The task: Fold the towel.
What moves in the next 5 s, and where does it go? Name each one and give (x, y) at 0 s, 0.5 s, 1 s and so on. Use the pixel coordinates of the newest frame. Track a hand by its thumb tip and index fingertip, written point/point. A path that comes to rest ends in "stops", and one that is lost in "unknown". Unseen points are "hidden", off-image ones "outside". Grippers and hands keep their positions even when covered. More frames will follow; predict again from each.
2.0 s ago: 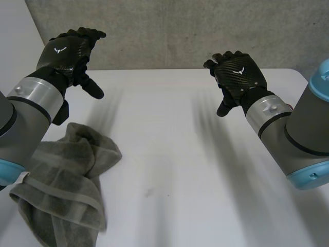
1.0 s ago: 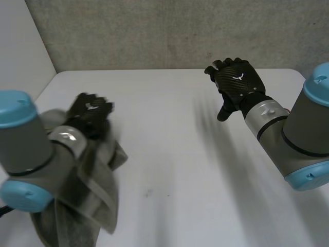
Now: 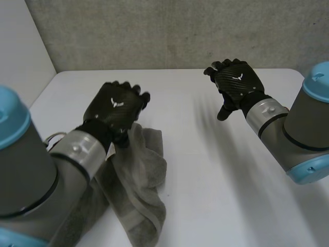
gray towel: (116, 189) (116, 189) (114, 184) (139, 132) (178, 49) (194, 139) (197, 157) (197, 157) (190, 137) (162, 68) (152, 125)
left hand: (123, 145)/(148, 98) (132, 152)/(145, 123) (118, 133)/(128, 111) (109, 103)/(122, 75) (100, 56)/(106, 34) (109, 132)/(118, 115) (110, 146)/(118, 130) (106, 144)/(114, 127) (92, 116)/(98, 101) (72, 29)/(79, 22) (82, 128)/(86, 111)
right hand: (220, 118)/(205, 73) (209, 134)/(189, 93) (181, 147)/(159, 110) (182, 85)/(173, 63) (208, 61)/(203, 30) (206, 138)/(196, 103) (223, 158)/(217, 126) (210, 155)/(208, 137) (223, 121)/(221, 114) (230, 34)/(223, 26) (196, 147)/(185, 127)

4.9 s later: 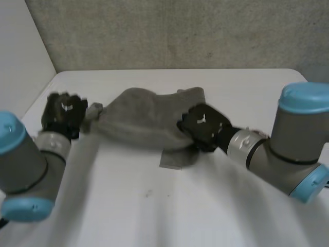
gray towel: (152, 124) (153, 129) (153, 127) (152, 122) (157, 124) (161, 125) (166, 130) (152, 80) (166, 127) (164, 125) (164, 124)
left hand: (82, 126)/(86, 109) (81, 135)/(87, 116) (78, 130)/(84, 110) (75, 124)/(81, 104) (74, 123)/(80, 103) (73, 123)/(78, 102) (89, 120)/(95, 101) (77, 79)/(81, 61) (85, 139)/(90, 123) (80, 135)/(85, 117) (80, 135)/(84, 117)
right hand: (193, 143)/(180, 128) (205, 158)/(199, 130) (206, 156)/(205, 138) (210, 133)/(207, 118) (216, 123)/(213, 110) (222, 112)/(218, 101) (226, 111)/(221, 100) (215, 86)/(209, 77) (218, 161)/(200, 138) (235, 168)/(230, 139) (237, 154)/(239, 137)

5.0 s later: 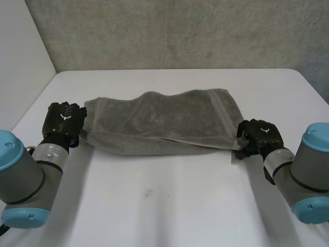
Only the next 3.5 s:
gray towel: (164, 124) (170, 133) (173, 136) (165, 117) (157, 97) (162, 148) (164, 143) (163, 138)
left hand: (80, 135)/(84, 117) (76, 149)/(81, 131) (72, 156)/(79, 137) (72, 128)/(77, 109) (72, 100)/(76, 81) (62, 169)/(71, 152) (77, 128)/(84, 114) (87, 112)/(96, 88)
right hand: (237, 154)/(239, 137) (261, 148)/(256, 132) (278, 140)/(268, 125) (262, 121)/(255, 106) (246, 102)/(242, 87) (271, 169)/(259, 156) (247, 123)/(240, 111) (239, 105)/(228, 82)

